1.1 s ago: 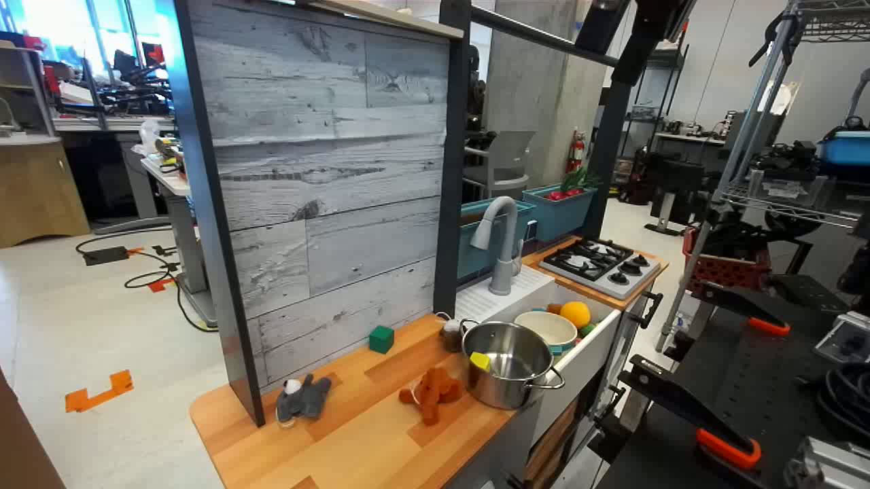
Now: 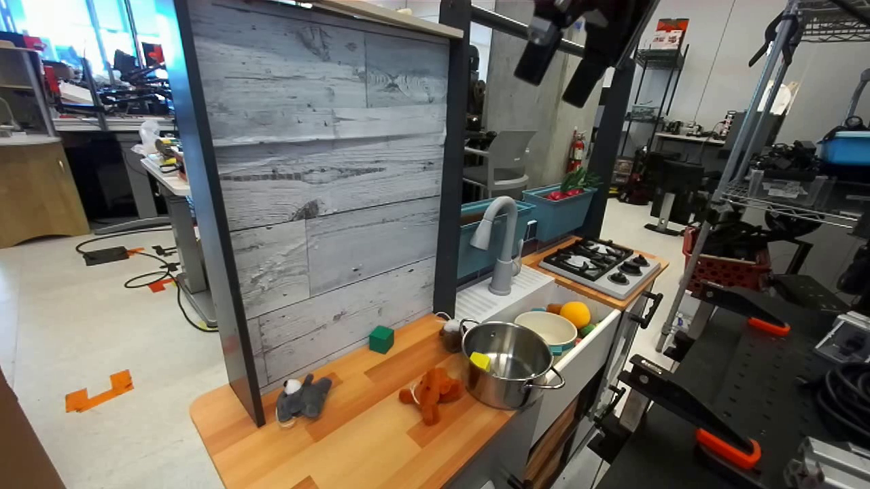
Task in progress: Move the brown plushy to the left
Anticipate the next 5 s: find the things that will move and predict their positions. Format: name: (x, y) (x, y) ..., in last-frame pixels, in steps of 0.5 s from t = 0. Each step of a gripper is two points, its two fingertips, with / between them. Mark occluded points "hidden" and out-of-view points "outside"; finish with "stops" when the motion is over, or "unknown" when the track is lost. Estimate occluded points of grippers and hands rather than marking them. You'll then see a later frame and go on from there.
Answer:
gripper: (570, 102)/(529, 82) (492, 158)/(441, 156) (474, 219)/(423, 233) (451, 255)/(403, 279) (455, 300)/(414, 335) (457, 313)/(417, 349) (458, 344)/(420, 385) (450, 360)/(416, 403) (451, 359)/(415, 405) (444, 360)/(411, 408) (429, 378)/(409, 410)

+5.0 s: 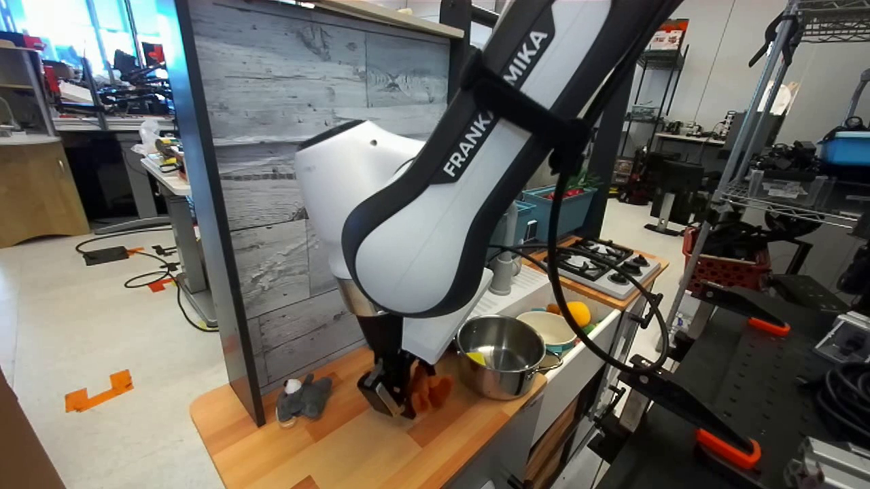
brown plush toy: (426, 390) (418, 367) (409, 336) (402, 353) (395, 369) (370, 370) (337, 380) (334, 389) (334, 390) (337, 427) (333, 478)
gripper: (429, 378)/(409, 410) (409, 380)/(405, 386) (394, 342)/(390, 347) (390, 368)/(386, 374) (391, 397)/(389, 404) (349, 384)/(347, 392) (316, 394)/(313, 402) (324, 393)/(310, 427) (323, 392)/(309, 426) (326, 385)/(306, 432) (332, 370)/(300, 443)

